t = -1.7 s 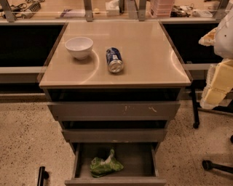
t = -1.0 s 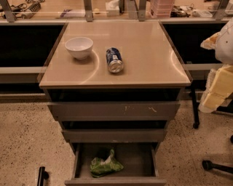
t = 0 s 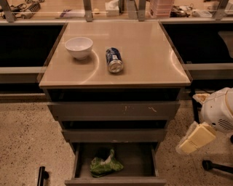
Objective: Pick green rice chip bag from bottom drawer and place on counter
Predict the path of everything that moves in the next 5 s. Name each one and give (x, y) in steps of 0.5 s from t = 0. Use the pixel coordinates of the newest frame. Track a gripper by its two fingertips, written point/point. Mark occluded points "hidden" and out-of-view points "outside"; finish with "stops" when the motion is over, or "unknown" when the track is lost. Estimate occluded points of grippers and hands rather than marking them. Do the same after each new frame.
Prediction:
robot gripper: (179, 150)/(194, 97) (175, 154)/(192, 103) (159, 163)/(178, 119) (144, 168)/(165, 131) (142, 168)/(165, 134) (138, 173)/(162, 141) (133, 173)/(157, 143) (129, 171)/(153, 144) (125, 169)/(151, 145) (123, 168)/(149, 146) (123, 170)/(147, 149)

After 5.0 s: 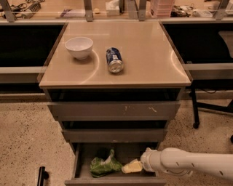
robot gripper: (123, 170)/(147, 149) (123, 167)/(145, 149) (124, 165)/(145, 149) (124, 164)/(145, 149) (123, 161)/(143, 148) (121, 160)/(140, 148) (119, 158)/(137, 147) (115, 158)/(133, 148) (112, 159)/(129, 149) (107, 160)/(119, 150) (106, 161)/(116, 151)

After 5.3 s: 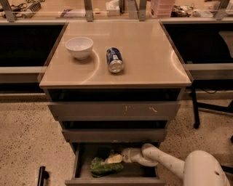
green rice chip bag: (106, 165) (106, 165) (106, 165) (106, 165) (105, 165) (104, 165) (104, 164) (104, 164) (104, 163) (104, 159) (102, 158)
robot gripper: (106, 161)/(117, 152) (105, 163)/(116, 154) (103, 164)/(115, 155) (102, 163)/(113, 155) (101, 163)/(111, 155) (100, 162)/(109, 156) (100, 159)/(105, 157) (100, 159)/(104, 157) (100, 159)/(104, 157) (101, 155)/(105, 152) (99, 154)/(103, 151)

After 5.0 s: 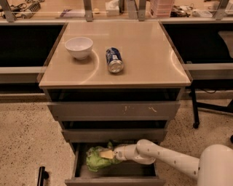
green rice chip bag: (102, 158) (101, 158) (100, 159) (100, 161) (101, 159) (105, 158) (115, 158) (128, 159) (133, 158) (137, 151) (144, 134)
robot gripper: (99, 154)/(103, 151) (97, 154)/(101, 151) (96, 155)/(100, 151) (96, 155)/(100, 152) (98, 154)/(102, 151) (102, 153)/(106, 150) (112, 154)/(116, 151) (124, 156)/(128, 152) (129, 155)/(133, 151) (132, 148)/(136, 144) (139, 130)/(143, 126)

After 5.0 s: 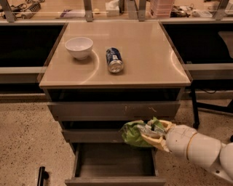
green rice chip bag: (144, 134) (145, 123) (146, 117) (153, 104) (161, 85) (167, 66) (169, 51) (164, 47) (159, 47) (156, 48) (157, 51)
robot gripper: (139, 130)/(143, 126) (139, 120)/(144, 115) (139, 115)/(144, 110) (148, 103)/(151, 97) (158, 83)/(161, 76) (163, 65)/(166, 58) (165, 49)/(168, 42) (160, 45)/(163, 38) (155, 45)/(158, 39) (152, 47)/(155, 40) (151, 51)/(159, 37)

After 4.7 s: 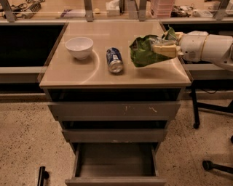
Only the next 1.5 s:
green rice chip bag: (155, 49) (158, 52) (160, 55) (162, 57)
robot gripper: (151, 47)/(154, 41) (151, 53)/(162, 35) (152, 58)/(170, 29) (152, 62)/(175, 25)

